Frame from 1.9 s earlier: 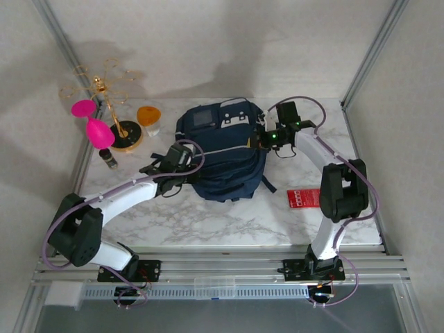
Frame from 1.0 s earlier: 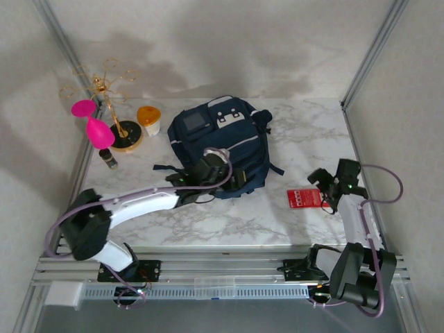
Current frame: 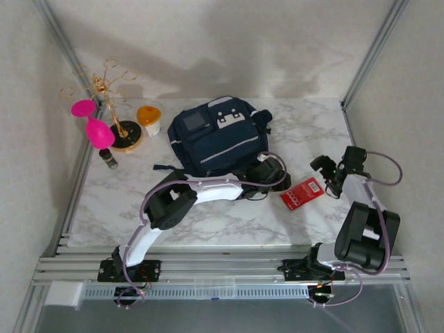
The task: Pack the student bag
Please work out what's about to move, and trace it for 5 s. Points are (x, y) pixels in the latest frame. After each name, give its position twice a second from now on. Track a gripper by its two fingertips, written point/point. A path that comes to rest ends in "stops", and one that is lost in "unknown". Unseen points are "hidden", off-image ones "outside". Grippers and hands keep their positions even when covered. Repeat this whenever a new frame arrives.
flat red box: (302, 194) (302, 193) (301, 190) (302, 188) (303, 165) (300, 158) (294, 157) (273, 156) (258, 153) (243, 148) (238, 145)
robot's left gripper: (278, 182)/(288, 181) (288, 189)/(292, 189) (287, 190)/(289, 190) (287, 190)/(289, 190) (264, 167)/(274, 168) (220, 157)/(237, 168) (214, 154)/(227, 163) (219, 151)/(220, 151) (234, 149)/(235, 149) stops
robot's right gripper: (314, 166)/(328, 183) (301, 190)/(310, 205) (297, 184)/(303, 195) (301, 191)/(301, 191) (306, 170)/(306, 170) (296, 164)/(296, 164) (295, 164)/(295, 164) (280, 164)/(280, 164) (254, 155)/(254, 155) (240, 144)/(244, 151) (247, 151)/(247, 151)

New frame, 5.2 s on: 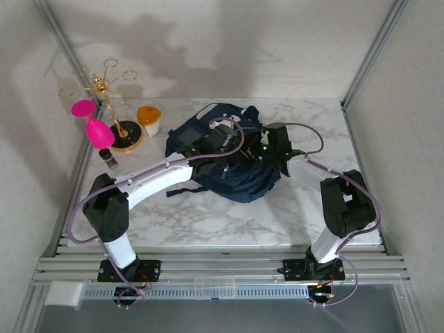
robot's left gripper: (234, 148)/(234, 148) (230, 151)/(242, 149) (203, 165)/(210, 157) (206, 164)/(209, 159) (208, 160)/(208, 160) (209, 159)/(209, 159) (208, 159)/(208, 159) (197, 147)/(197, 147) (215, 174)/(220, 165) (226, 171)/(227, 169) (204, 163)/(204, 163)
robot's right gripper: (241, 149)/(241, 149) (268, 146)/(272, 149) (233, 186)/(243, 186) (227, 187)/(236, 187) (226, 181)/(234, 182) (226, 182)/(233, 182) (233, 182)/(235, 182) (242, 180)/(243, 180) (237, 180)/(237, 180) (238, 180)/(238, 180) (241, 171)/(241, 171)

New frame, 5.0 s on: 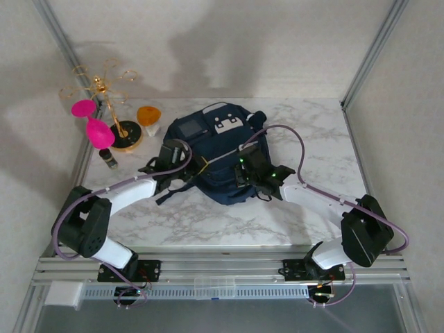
navy blue backpack: (219, 151) (216, 151) (215, 150) (212, 150) (206, 152) stops
robot's left gripper: (204, 163)/(204, 163) (202, 171)/(209, 162) (213, 172)/(216, 163) (206, 164)/(206, 164) (176, 161)/(176, 161) (176, 161)/(176, 161) (176, 161)/(176, 161) (176, 160)/(176, 160) (197, 173)/(201, 161) (208, 167)/(209, 164) (203, 164)/(203, 164)
robot's right gripper: (241, 171)/(241, 171) (232, 172)/(232, 172) (232, 173)/(232, 173) (235, 172)/(235, 172) (256, 165)/(256, 165) (226, 177)/(233, 173) (221, 176)/(229, 171) (229, 175)/(229, 175) (227, 174)/(227, 174) (228, 175)/(228, 175) (235, 166)/(235, 166)

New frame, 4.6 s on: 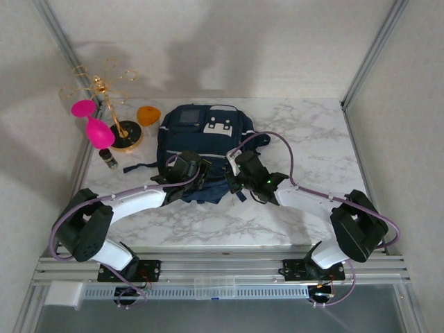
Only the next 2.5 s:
robot's left gripper: (208, 165)/(208, 165) (202, 164)/(202, 164) (201, 163)/(201, 163) (154, 161)/(170, 144) (114, 173)/(137, 162) (124, 163)/(148, 157)
robot's right gripper: (229, 175)/(229, 175) (235, 165)/(235, 165) (233, 160)/(233, 160) (281, 138)/(305, 143) (307, 161)/(329, 169) (296, 160)/(320, 163)

